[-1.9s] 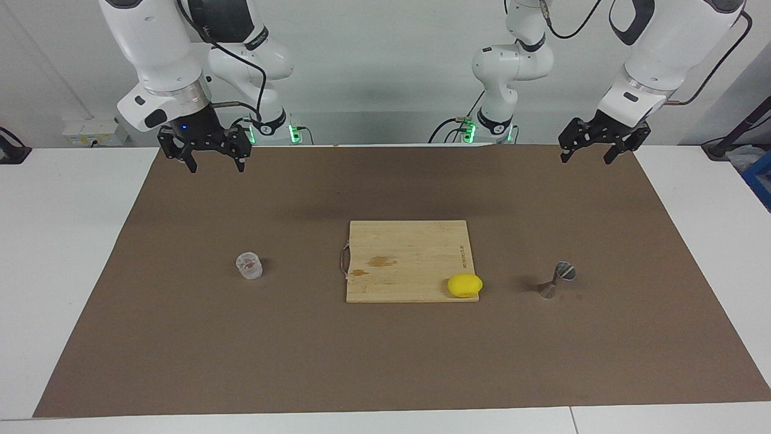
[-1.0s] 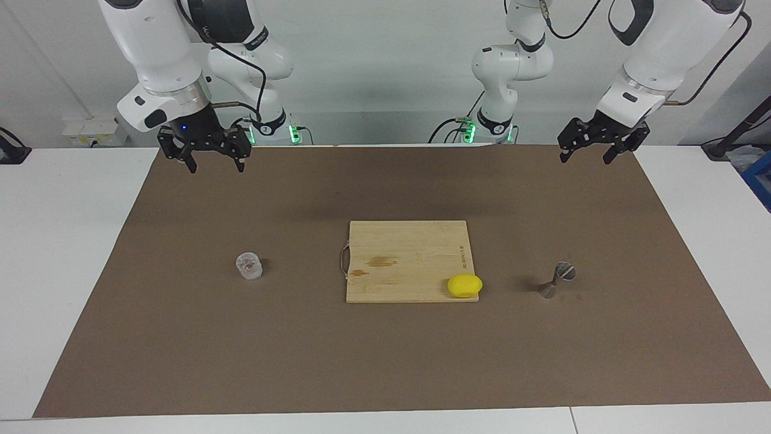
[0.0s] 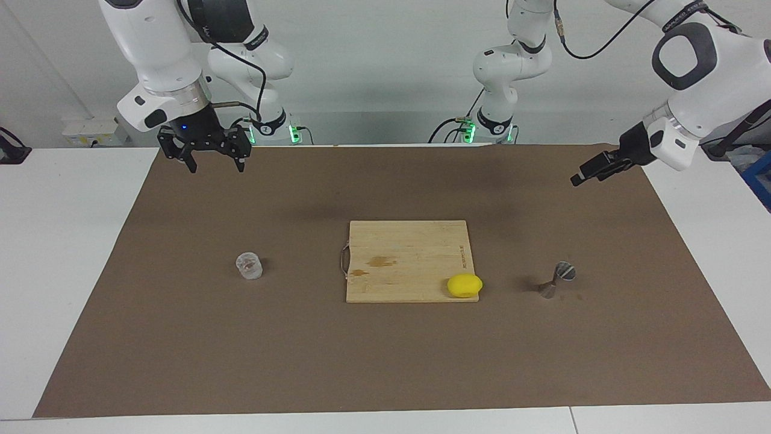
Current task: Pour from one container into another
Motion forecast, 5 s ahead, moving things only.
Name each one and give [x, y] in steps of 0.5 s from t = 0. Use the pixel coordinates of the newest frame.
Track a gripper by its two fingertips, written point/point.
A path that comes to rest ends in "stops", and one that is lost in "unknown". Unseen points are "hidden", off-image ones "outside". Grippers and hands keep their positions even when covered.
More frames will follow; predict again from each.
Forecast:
metal jigger: [557, 280] [557, 280] [557, 280] [557, 280] [557, 280] [557, 280] [550, 278] [542, 277] [501, 271] [435, 264] [386, 258]
robot's left gripper: [578, 194]/[593, 182] [588, 237]/[570, 208] [596, 267]/[568, 237] [595, 282]/[567, 254] [586, 285]/[558, 257] [578, 287]/[553, 262] [574, 285]/[554, 266] [567, 282]/[552, 267] [513, 270]/[502, 251] [437, 269]/[426, 250] [382, 259]/[373, 243]

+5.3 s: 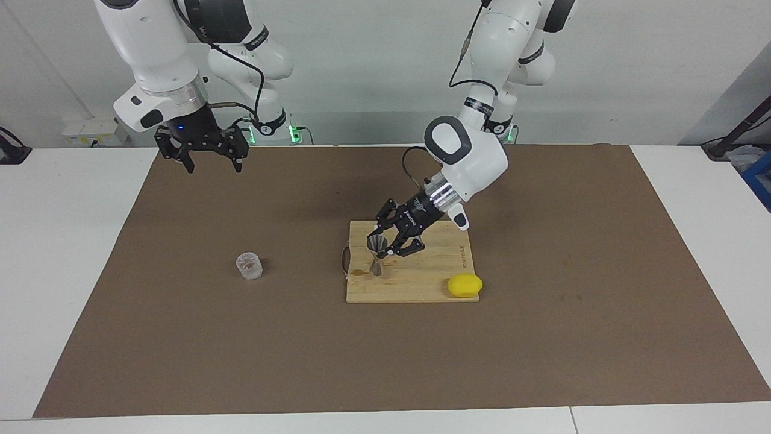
robot's left gripper: [383, 262]/[373, 246] [387, 267]/[377, 252] [395, 272]/[376, 243] [415, 255]/[396, 224] [486, 248]/[472, 220] [561, 245]/[553, 220] [564, 230]/[582, 209] [563, 185]/[601, 179] [564, 153]/[605, 150] stops
robot's right gripper: [193, 170]/[237, 169] [195, 170]/[237, 170] [194, 179]/[237, 179] [193, 188]/[228, 198] [204, 206]/[223, 228] [216, 244]/[220, 275] [221, 259]/[218, 292] [229, 262]/[228, 293] [240, 257]/[238, 287] stops

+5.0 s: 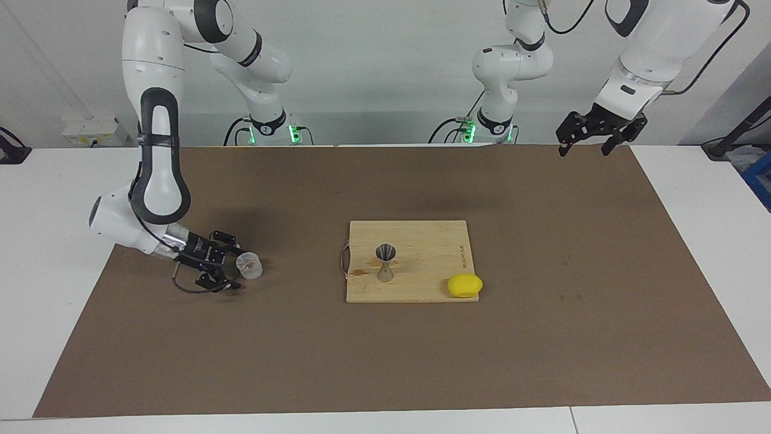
small clear cup: [249, 265] [249, 265] [251, 266] [277, 264] [321, 260] [349, 258] [364, 253] [372, 251] [369, 252] stops
robot's left gripper: [565, 152]/[604, 151] [567, 152]/[607, 151] [572, 151]/[612, 151] [570, 152]/[609, 152] [572, 156]/[612, 156] stops
robot's right gripper: [246, 257]/[239, 286] [251, 258]/[244, 284] [254, 263]/[250, 279] [277, 261]/[273, 277] [323, 256]/[320, 274] [346, 256]/[344, 274] [357, 253]/[357, 270] [360, 252]/[363, 268] [363, 248]/[369, 263] stops

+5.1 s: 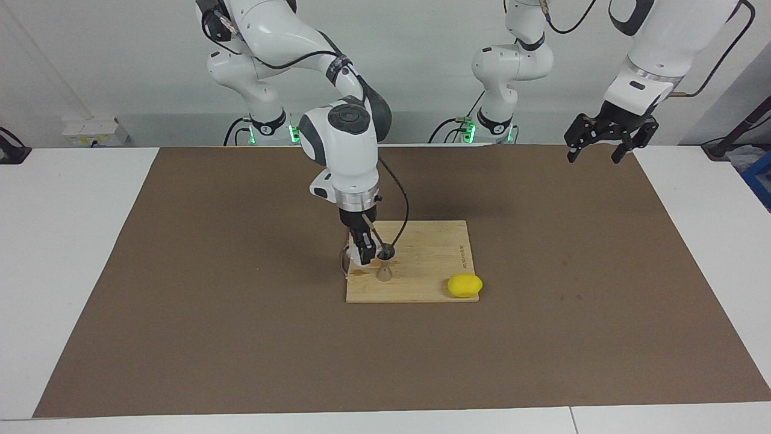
small clear cup: [364, 253] [365, 253] [342, 259] [299, 266] [270, 269] [260, 271] [252, 272] stops
robot's right gripper: [359, 248]/[366, 262] [360, 247]/[364, 263] [345, 253]/[347, 271] [293, 263]/[293, 281] [266, 266]/[265, 282] [259, 268]/[258, 285] [246, 263]/[243, 288] [241, 244]/[254, 266] [232, 238]/[264, 246] [222, 212]/[260, 216] [195, 181]/[237, 186]

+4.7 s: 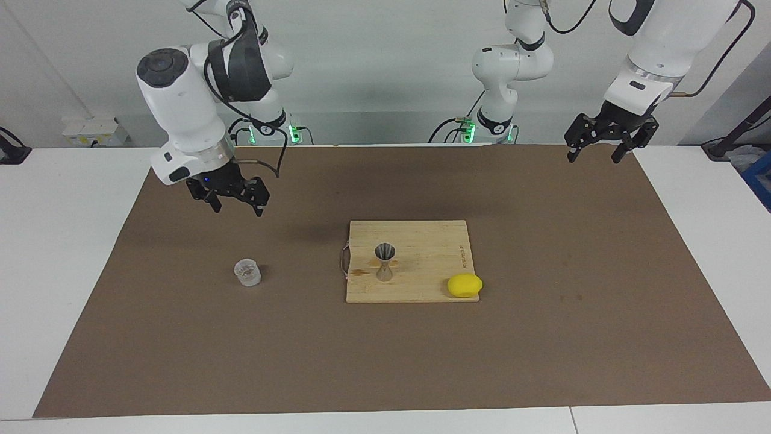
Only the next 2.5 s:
robot's right gripper: [209, 196]/[250, 200] [193, 171]/[235, 177] [194, 165]/[237, 170] [194, 163]/[236, 168] [194, 166]/[236, 170] [195, 169]/[237, 173]

